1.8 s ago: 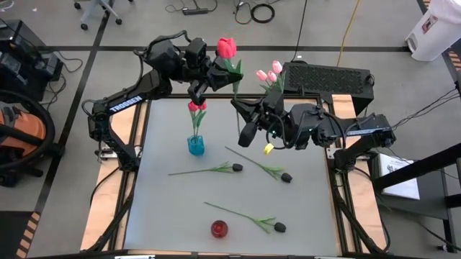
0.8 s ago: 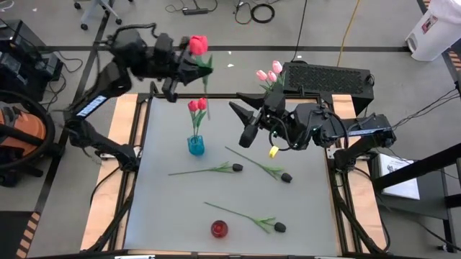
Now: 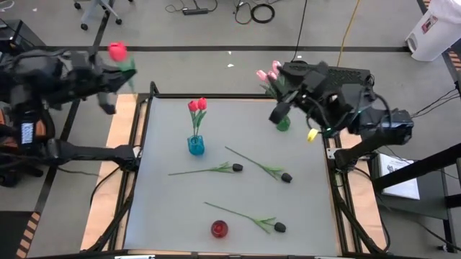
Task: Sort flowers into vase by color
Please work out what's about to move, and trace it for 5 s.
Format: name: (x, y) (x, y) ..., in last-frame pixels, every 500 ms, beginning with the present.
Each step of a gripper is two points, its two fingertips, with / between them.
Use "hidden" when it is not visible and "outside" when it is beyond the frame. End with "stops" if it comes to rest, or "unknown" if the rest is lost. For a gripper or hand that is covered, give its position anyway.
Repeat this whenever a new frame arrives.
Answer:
red tulip: (127, 73) (84, 83) (100, 95) (144, 102) (164, 103) (178, 104) (184, 106) (187, 107) (187, 109) (186, 113) (185, 118)
robot's left gripper: (137, 70)/(137, 70) (94, 76)/(94, 76) (102, 88)/(102, 88) (154, 96)/(154, 96) (171, 98)/(171, 99) (186, 99)/(186, 100) (189, 100)/(189, 100) (191, 102)/(192, 103) (192, 105)/(193, 106) (192, 104)/(193, 107) (185, 106)/(186, 109)
robot's right gripper: (268, 75)/(277, 67) (303, 83)/(312, 77) (307, 87)/(315, 81) (302, 90)/(310, 84) (299, 91)/(307, 86) stops

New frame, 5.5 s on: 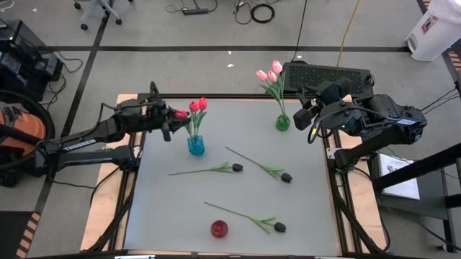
robot's left gripper: (189, 114)/(191, 119) (185, 113)/(185, 120) (173, 102)/(174, 109) (147, 82)/(145, 92) (171, 95)/(165, 107) (194, 133)/(190, 145) (194, 162)/(192, 175) (194, 167)/(196, 179) (208, 169)/(210, 180) (210, 167)/(213, 177) (213, 163)/(215, 172)

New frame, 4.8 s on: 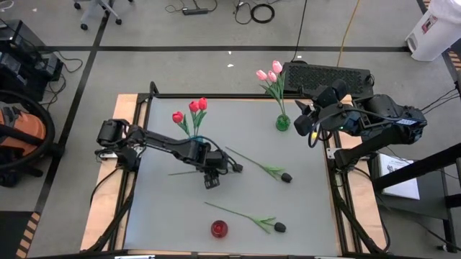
robot's left gripper: (212, 165)/(215, 175) (213, 162)/(215, 172) (213, 165)/(216, 175) (214, 171)/(216, 180) (214, 170)/(217, 179) (214, 178)/(215, 181) (220, 178)/(221, 181) (222, 169)/(224, 176) (218, 159)/(219, 166) (215, 162)/(216, 168) (216, 164)/(217, 171)

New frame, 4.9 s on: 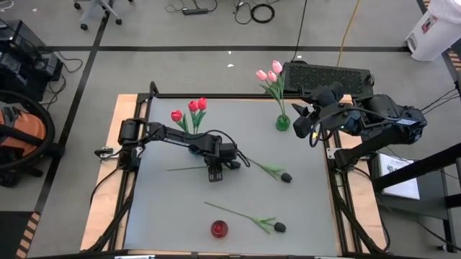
black tulip: (209, 167) (209, 170) (208, 174) (215, 177) (226, 182) (226, 164) (202, 150) (153, 138) (116, 123) (104, 112) (128, 135)
robot's left gripper: (216, 164)/(217, 171) (216, 165)/(217, 171) (216, 172)/(216, 172) (216, 178)/(216, 178) (230, 180)/(230, 180) (240, 163)/(240, 163) (211, 140)/(211, 141) (161, 150)/(161, 150) (134, 135)/(134, 135) (109, 108)/(109, 108) (134, 134)/(133, 134)
robot's right gripper: (293, 104)/(299, 98) (293, 104)/(300, 98) (293, 104)/(299, 97) (293, 104)/(299, 97) (293, 105)/(300, 98) (295, 105)/(301, 98) (291, 112)/(296, 104) (285, 118)/(290, 111) stops

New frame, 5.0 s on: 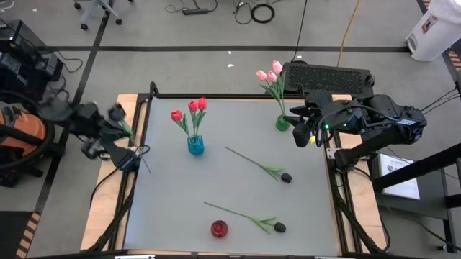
black tulip: (128, 135) (154, 158) (180, 182) (192, 190) (199, 196) (207, 201) (210, 203) (211, 203) (212, 203) (209, 204) (205, 205)
robot's left gripper: (134, 134)/(133, 134) (160, 167)/(160, 168) (186, 189)/(185, 190) (196, 197)/(195, 198) (209, 195)/(209, 196) (212, 200)/(211, 201) (214, 202)/(214, 203) (215, 202)/(215, 203) (216, 200)/(214, 203) (217, 198)/(212, 208) (216, 197)/(209, 213)

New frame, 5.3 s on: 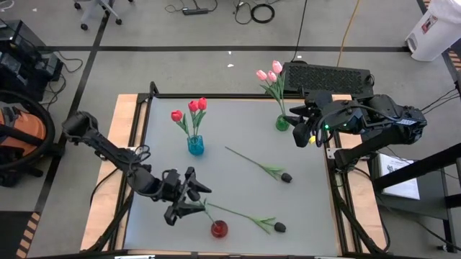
robot's left gripper: (212, 193)/(205, 210) (198, 173)/(190, 190) (183, 162)/(173, 178) (187, 149)/(180, 163) (186, 134)/(183, 145) (175, 116)/(171, 129) (178, 110)/(178, 127) (183, 116)/(183, 133) stops
robot's right gripper: (284, 117)/(289, 111) (284, 117)/(289, 111) (284, 117)/(289, 111) (284, 117)/(289, 111) (281, 115)/(286, 109) (273, 114)/(277, 108) (267, 140)/(270, 133) (268, 150)/(270, 142) (268, 158)/(269, 150) (269, 172)/(270, 165) (277, 174)/(279, 168)

